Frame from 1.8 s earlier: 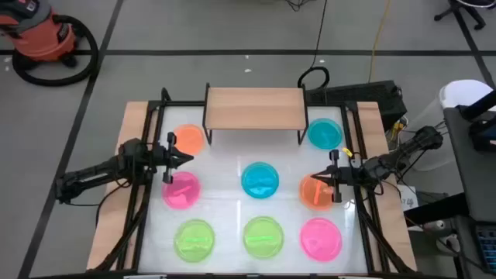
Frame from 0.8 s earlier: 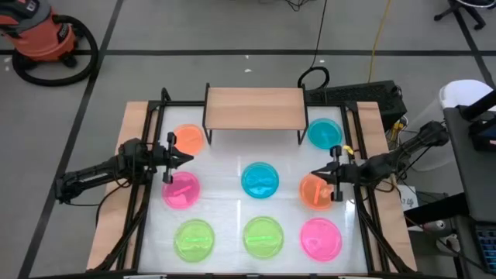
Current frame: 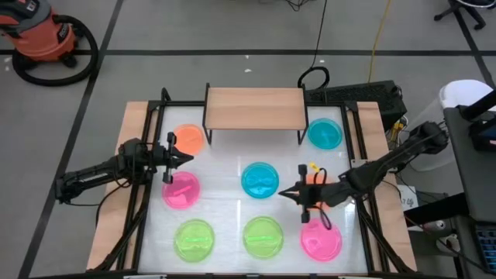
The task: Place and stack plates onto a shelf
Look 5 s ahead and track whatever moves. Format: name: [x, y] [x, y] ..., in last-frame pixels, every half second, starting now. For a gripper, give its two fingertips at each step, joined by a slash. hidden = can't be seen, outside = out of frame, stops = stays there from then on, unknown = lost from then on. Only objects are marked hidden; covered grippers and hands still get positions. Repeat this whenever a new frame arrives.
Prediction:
blue plate: [260, 180] [260, 180] [260, 180] [260, 180] [260, 180] [263, 177] [261, 169] [260, 156] [268, 136] [276, 116] [279, 108]
robot's right gripper: [279, 191]/[279, 191] [280, 179]/[280, 179] [276, 190]/[276, 184] [271, 198]/[270, 188] [272, 195]/[271, 186] [272, 192]/[271, 188] [266, 191]/[266, 190] [265, 146]/[265, 146] [273, 119]/[273, 119] [270, 121]/[270, 121] [268, 120]/[271, 114]

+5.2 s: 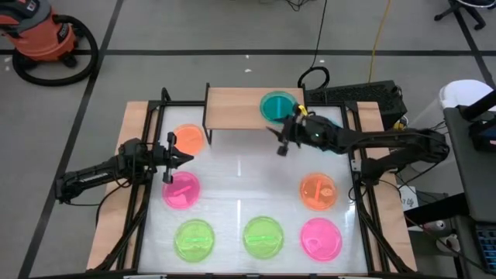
green plate: [194, 240] [194, 240] [194, 240] [194, 240] [194, 240] [194, 240] [195, 239] [190, 236] [203, 217] [239, 150] [269, 108]
robot's left gripper: [194, 158]/[194, 159] [193, 157]/[193, 158] [185, 151]/[185, 152] [190, 168]/[190, 169] [203, 196]/[202, 198] [207, 210]/[202, 221] [205, 212]/[202, 222] [200, 220]/[199, 220] [210, 198]/[210, 198] [234, 131]/[234, 131] [252, 93]/[252, 93]
robot's right gripper: [267, 127]/[269, 120] [269, 169]/[268, 162] [274, 173]/[273, 167] [275, 173]/[275, 166] [275, 172]/[275, 166] [276, 177]/[275, 170] [276, 177]/[275, 170] [276, 176]/[275, 170] [276, 174]/[275, 167] [275, 171]/[276, 164] [277, 169]/[278, 162]

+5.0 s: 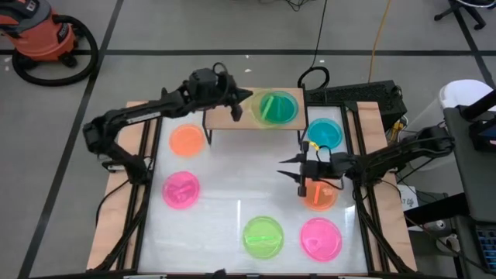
green plate: [269, 108] [278, 105] stops
robot's left gripper: [252, 93]/[252, 93] [265, 89]/[265, 89] [263, 86]/[264, 88] [254, 77]/[257, 83] [220, 95]/[223, 104] [212, 126]/[214, 135] [211, 130]/[213, 138] [212, 131]/[213, 139] stops
robot's right gripper: [277, 169]/[278, 162] [284, 171]/[285, 163] [284, 172]/[285, 164] [290, 156]/[292, 149] [311, 147]/[314, 142] [315, 146]/[318, 141] [318, 151]/[321, 147] [320, 147]/[321, 147] [313, 142]/[313, 142] [312, 145]/[315, 140] [316, 145]/[319, 139]

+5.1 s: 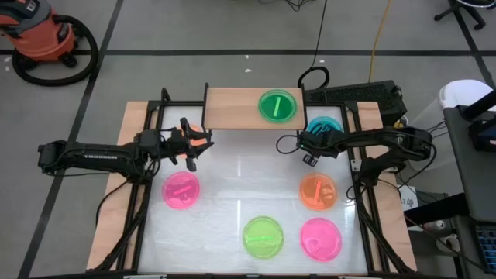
blue plate: [324, 132] [326, 126] [329, 120] [332, 106] [307, 98] [283, 100] [278, 104] stops
robot's left gripper: [213, 134]/[214, 143] [213, 135]/[215, 143] [213, 135]/[215, 143] [213, 135]/[215, 143] [213, 135]/[215, 143] [213, 135]/[215, 144] [213, 136]/[215, 144] [218, 157]/[217, 166] [236, 221]/[232, 227] [245, 235]/[239, 238] [248, 235]/[243, 236]
robot's right gripper: [316, 144]/[320, 139] [321, 141]/[321, 141] [324, 134]/[324, 134] [324, 115]/[324, 115] [298, 105]/[298, 105] [273, 112]/[273, 112] [266, 118]/[266, 117] [267, 120]/[271, 112] [276, 138]/[278, 128] [275, 152]/[277, 142] [275, 151]/[277, 141]

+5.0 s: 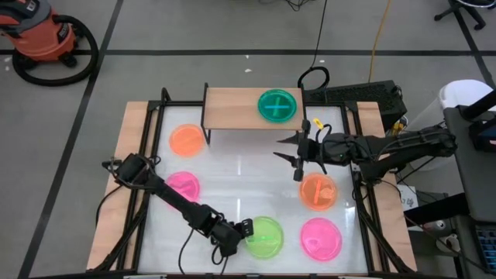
green plate: [263, 237] [267, 229] [273, 155] [279, 107] [279, 105] [276, 106] stops
robot's left gripper: [248, 235]/[243, 236] [249, 231]/[249, 231] [260, 175]/[260, 175] [270, 114]/[270, 114] [267, 108]/[267, 110] [264, 110]/[262, 115] [259, 103]/[258, 113] [214, 102]/[217, 113] [217, 132]/[219, 142] [216, 138]/[217, 147] [216, 138]/[218, 148]
robot's right gripper: [275, 151]/[277, 141] [276, 148]/[278, 138] [295, 150]/[296, 138] [296, 151]/[298, 139] [297, 151]/[299, 139] [297, 147]/[299, 136] [297, 141]/[300, 130] [300, 157]/[302, 147] [300, 175]/[301, 166] [306, 170]/[308, 163] [311, 173]/[313, 166]

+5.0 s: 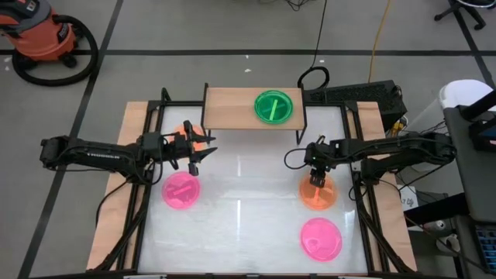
orange plate: [318, 191] [314, 191] [300, 188] [300, 188] [300, 188] [290, 182] [280, 176] [267, 160] [247, 127] [235, 105] [234, 101]
robot's right gripper: [311, 173]/[313, 166] [312, 171]/[313, 168] [311, 172]/[311, 172] [308, 170]/[308, 169] [306, 173]/[309, 167] [306, 171]/[307, 169] [301, 168]/[301, 168] [280, 130]/[280, 130] [260, 104]/[260, 104] [252, 85]/[252, 85] [250, 87]/[250, 87]

